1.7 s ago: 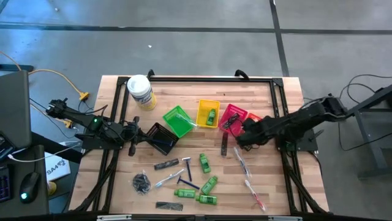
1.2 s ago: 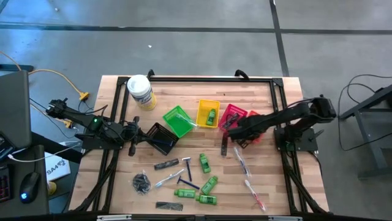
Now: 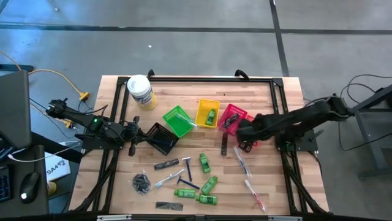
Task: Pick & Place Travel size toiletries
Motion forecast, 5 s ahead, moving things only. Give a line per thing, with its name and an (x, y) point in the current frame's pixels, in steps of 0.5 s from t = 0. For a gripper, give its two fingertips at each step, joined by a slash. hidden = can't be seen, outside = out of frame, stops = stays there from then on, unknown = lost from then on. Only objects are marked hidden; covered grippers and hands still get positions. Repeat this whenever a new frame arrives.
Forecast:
robot's left gripper: (152, 139)/(152, 139) (152, 139)/(152, 139) (152, 139)/(152, 139) (152, 138)/(152, 138) (152, 137)/(152, 137) (152, 137)/(152, 137) (152, 138)/(152, 138) (153, 137)/(153, 137) (162, 144)/(162, 144) (193, 163)/(190, 169) (210, 163)/(202, 170)
robot's right gripper: (245, 137)/(249, 130) (232, 141)/(232, 139) (243, 141)/(243, 141) (245, 140)/(245, 140) (242, 136)/(242, 136) (241, 138)/(241, 138) (241, 138)/(241, 138) (241, 139)/(241, 138) (241, 139)/(241, 139) (241, 140)/(241, 140) (242, 145)/(242, 145)

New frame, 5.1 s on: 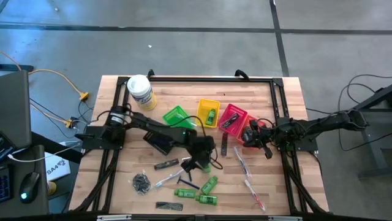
small green bottle: (205, 163) (205, 163) (206, 163) (204, 159) (184, 139) (165, 127) (158, 125) (158, 124) (158, 124) (163, 119) (177, 113)
robot's left gripper: (209, 163)/(201, 170) (209, 161)/(201, 168) (208, 161)/(201, 168) (205, 159)/(202, 162) (189, 139)/(186, 144) (166, 126)/(165, 131) (160, 124)/(159, 128) (160, 124)/(159, 129) (160, 124)/(159, 129) (162, 120)/(162, 125) (177, 110)/(178, 115)

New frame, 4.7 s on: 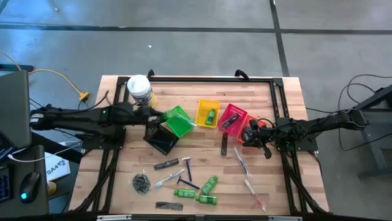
small green bottle: (167, 115) (183, 112) (200, 109) (205, 112) stops
robot's left gripper: (166, 115)/(167, 120) (185, 108)/(184, 113) (198, 104)/(195, 107) (207, 106)/(204, 108) (208, 107)/(205, 108) (209, 112)/(206, 113) (212, 112)/(207, 114) (214, 107)/(207, 111) (189, 112)/(187, 117) (167, 136)/(167, 136) (157, 133)/(157, 133)

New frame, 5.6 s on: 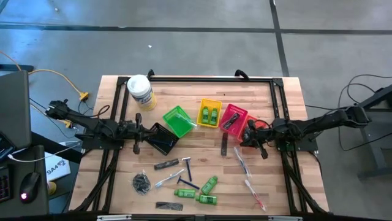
robot's left gripper: (157, 135)/(157, 135) (157, 135)/(157, 135) (156, 139)/(156, 139) (158, 140)/(158, 140) (165, 141)/(165, 141) (168, 139)/(168, 139) (166, 139)/(166, 140) stops
robot's right gripper: (239, 145)/(239, 145) (239, 145)/(239, 145) (239, 145)/(239, 145) (239, 145)/(239, 145) (239, 145)/(239, 145) (238, 143)/(238, 143) (241, 154)/(241, 154) (246, 166)/(246, 166) (241, 165)/(244, 158) (239, 165)/(243, 159) (239, 162)/(239, 161)

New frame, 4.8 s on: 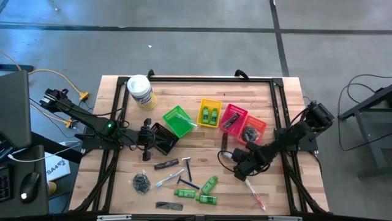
wrapped blue toothbrush: (239, 161) (236, 157) (242, 149) (247, 142) (247, 143) (247, 144) (247, 144) (248, 144) (242, 143) (229, 144) (214, 145)
robot's left gripper: (166, 141)/(166, 142) (166, 142)/(166, 143) (165, 142)/(165, 143) (165, 144)/(165, 145) (164, 144)/(164, 145) (165, 144)/(164, 145) (165, 144)/(165, 145) (164, 144)/(164, 145) (167, 144)/(167, 145) (171, 143)/(171, 146) (186, 136)/(185, 149)
robot's right gripper: (239, 163)/(239, 162) (234, 155)/(234, 154) (237, 147)/(237, 146) (243, 143)/(243, 142) (244, 144)/(244, 143) (242, 145)/(243, 144) (243, 145)/(243, 144) (243, 144)/(243, 143) (239, 145)/(239, 144) (227, 143)/(228, 142) (211, 146)/(211, 145)

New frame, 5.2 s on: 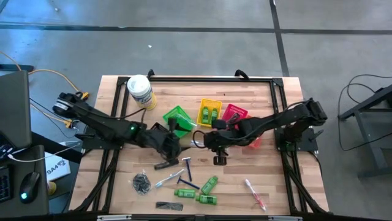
robot's left gripper: (191, 132)/(190, 147) (201, 133)/(198, 149) (203, 136)/(201, 149) (202, 141)/(201, 143) (201, 141)/(201, 143) (200, 142)/(199, 144) (193, 146)/(193, 148) (195, 147)/(194, 149) stops
robot's right gripper: (208, 147)/(208, 146) (205, 144)/(205, 143) (204, 144)/(204, 143) (203, 142)/(203, 141) (203, 143)/(203, 141) (208, 147)/(208, 135) (217, 151)/(216, 139) (219, 156)/(216, 145) (214, 160)/(212, 148) (212, 157)/(211, 150) (209, 152)/(208, 151)

